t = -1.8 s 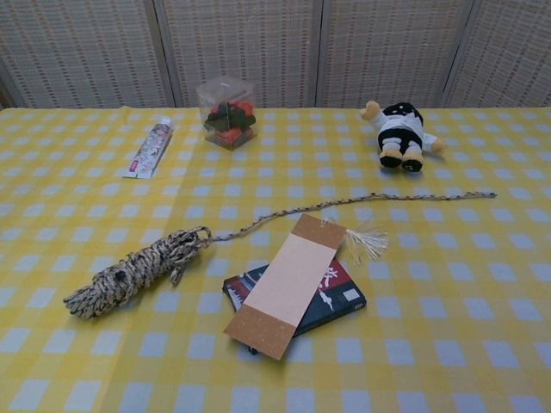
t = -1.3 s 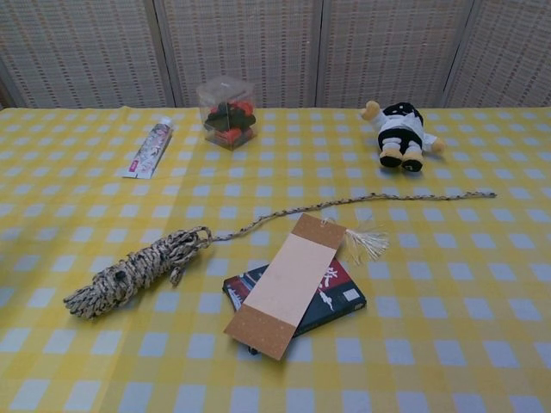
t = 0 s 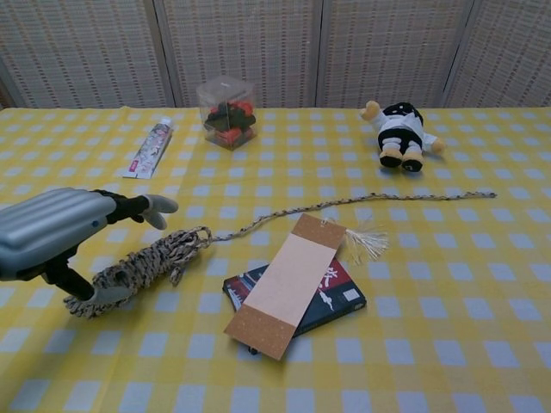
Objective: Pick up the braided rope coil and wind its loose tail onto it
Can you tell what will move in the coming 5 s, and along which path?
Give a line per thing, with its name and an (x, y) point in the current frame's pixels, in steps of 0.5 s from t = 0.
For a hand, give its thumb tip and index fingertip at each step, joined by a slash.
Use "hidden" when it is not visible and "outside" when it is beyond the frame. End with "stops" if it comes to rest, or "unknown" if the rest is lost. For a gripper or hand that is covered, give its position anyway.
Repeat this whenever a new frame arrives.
braided rope coil: (148, 267) (148, 258) (145, 250) (145, 250) (145, 251) (145, 240) (140, 202) (132, 129) (123, 73) (118, 71) (116, 78)
left robot hand: (130, 292)/(177, 206) (121, 290)/(161, 210) (101, 268)/(135, 205) (109, 272)/(133, 233) (116, 273)/(128, 238) (126, 263)/(123, 233) (125, 223)/(119, 195) (128, 148)/(110, 119) (121, 92)/(99, 60) (116, 90)/(95, 58) (115, 98)/(94, 64)
right robot hand: outside outside outside outside outside outside outside outside outside (444, 155)/(425, 142) (403, 179)/(397, 167)

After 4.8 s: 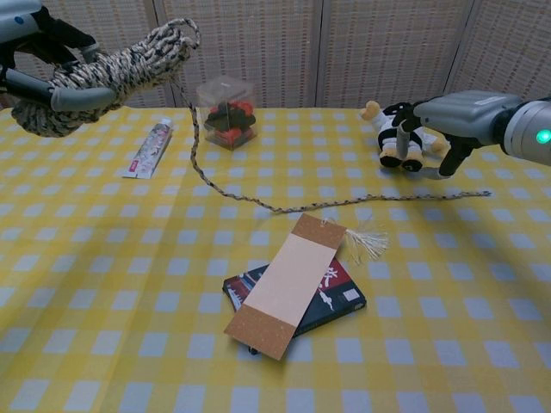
braided rope coil: (117, 76) (115, 81) (112, 85) (110, 89) (109, 93) (108, 96) (105, 83) (108, 49) (164, 55) (215, 55) (220, 47)
left robot hand: (115, 96)/(95, 62) (113, 101)/(93, 68) (110, 105)/(90, 72) (110, 108)/(90, 76) (108, 112)/(89, 80) (107, 115)/(87, 84) (105, 101)/(84, 71) (109, 62)/(86, 37) (170, 63)/(146, 40) (219, 67)/(194, 41) (226, 61)/(205, 30)
right robot hand: (412, 172)/(402, 158) (391, 189)/(391, 179) (384, 194)/(383, 186) (384, 198)/(382, 190) (385, 200)/(384, 194) (385, 200)/(385, 195) (386, 194)/(385, 189) (378, 157)/(377, 152) (273, 28)/(270, 23) (202, 0)/(196, 0) (241, 0)/(236, 0)

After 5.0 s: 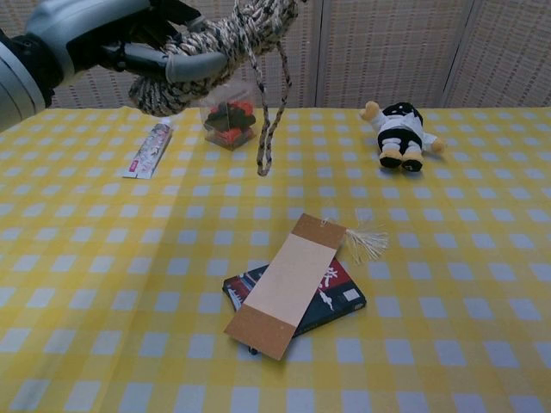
braided rope coil: (220, 47) (209, 22) (181, 8) (144, 12) (134, 25) (147, 47) (178, 78) (200, 85) (200, 73) (202, 80) (203, 67)
left robot hand: (226, 61)/(205, 30) (228, 5)/(205, 0) (189, 0)/(168, 0) (158, 2)/(136, 0) (149, 17)/(127, 5) (157, 57)/(134, 33) (182, 92)/(162, 65) (201, 106)/(182, 73) (195, 85)/(176, 50) (195, 96)/(182, 53) (194, 85)/(182, 39)
right robot hand: (241, 0)/(236, 0) (277, 14)/(273, 8) (293, 89)/(293, 83) (313, 157)/(311, 153) (303, 169)/(301, 163) (245, 88)/(243, 81) (185, 10)/(182, 3) (195, 9)/(193, 1) (223, 30)/(223, 22) (237, 24)/(237, 16) (248, 27)/(248, 19)

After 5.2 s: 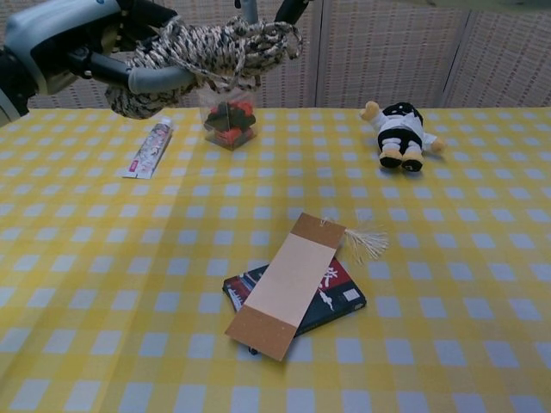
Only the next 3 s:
braided rope coil: (203, 57) (197, 25) (180, 17) (154, 16) (138, 14) (123, 20) (114, 21)
left robot hand: (194, 76)/(181, 29) (188, 39)/(172, 0) (182, 21)/(165, 0) (172, 12)/(152, 0) (157, 7)/(137, 0) (138, 19)/(118, 0) (123, 26)/(105, 0)
right robot hand: (252, 30)/(251, 22) (253, 56)/(250, 49) (241, 82)/(241, 75) (250, 103)/(238, 81) (302, 110)/(261, 38) (403, 101)/(359, 28) outside

